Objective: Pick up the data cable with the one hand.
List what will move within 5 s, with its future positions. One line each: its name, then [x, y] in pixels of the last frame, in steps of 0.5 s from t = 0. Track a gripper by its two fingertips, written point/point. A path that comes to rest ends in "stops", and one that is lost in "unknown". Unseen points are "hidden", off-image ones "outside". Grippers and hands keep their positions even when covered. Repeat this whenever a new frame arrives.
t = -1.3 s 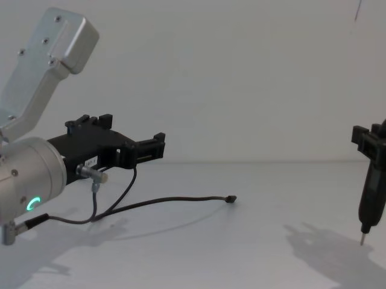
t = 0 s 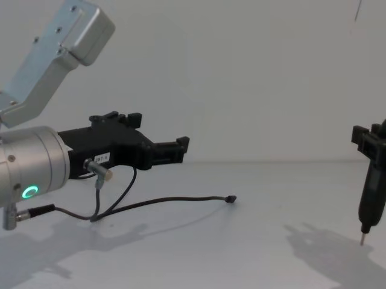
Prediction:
black data cable: [144, 196] [144, 196] [144, 196] [144, 197] [144, 197] [142, 197] [140, 196] [139, 191] [142, 189] [138, 191] [128, 195]
black electric screwdriver: [376, 179] [376, 179] [376, 179] [376, 179] [376, 179] [376, 179] [376, 179] [376, 179] [376, 179] [374, 174] [370, 165]
left gripper: [136, 119]/[184, 143] [151, 152]/[192, 181] [162, 169]/[201, 196] [167, 175]/[205, 203] [172, 182]/[209, 210] [177, 188]/[202, 208] [181, 194]/[192, 204] [184, 188]/[189, 193] [182, 178]/[187, 183] [164, 174]/[168, 180] [136, 171]/[139, 179]
right gripper: [356, 134]/[376, 131] [356, 134]/[376, 131] [356, 134]/[376, 131] [356, 134]/[376, 131] [356, 134]/[376, 131] [356, 134]/[376, 131] [356, 134]/[376, 131] [356, 134]/[376, 131] [356, 134]/[376, 131] [354, 128]/[374, 126] [351, 120]/[370, 117]

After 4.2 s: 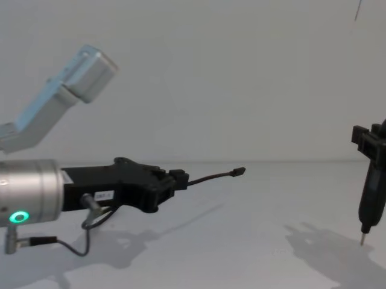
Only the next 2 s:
black data cable: [144, 189] [134, 193] [124, 196] [120, 196] [118, 196]
black electric screwdriver: [376, 179] [372, 170] [369, 161] [329, 113] [305, 84]
left gripper: [181, 175]/[185, 181] [153, 172]/[157, 179] [125, 170]/[128, 178] [119, 168]/[122, 177] [116, 167]/[119, 176]
right gripper: [356, 134]/[376, 131] [353, 125]/[372, 122] [349, 116]/[369, 114] [312, 65]/[331, 65] [289, 34]/[309, 36]

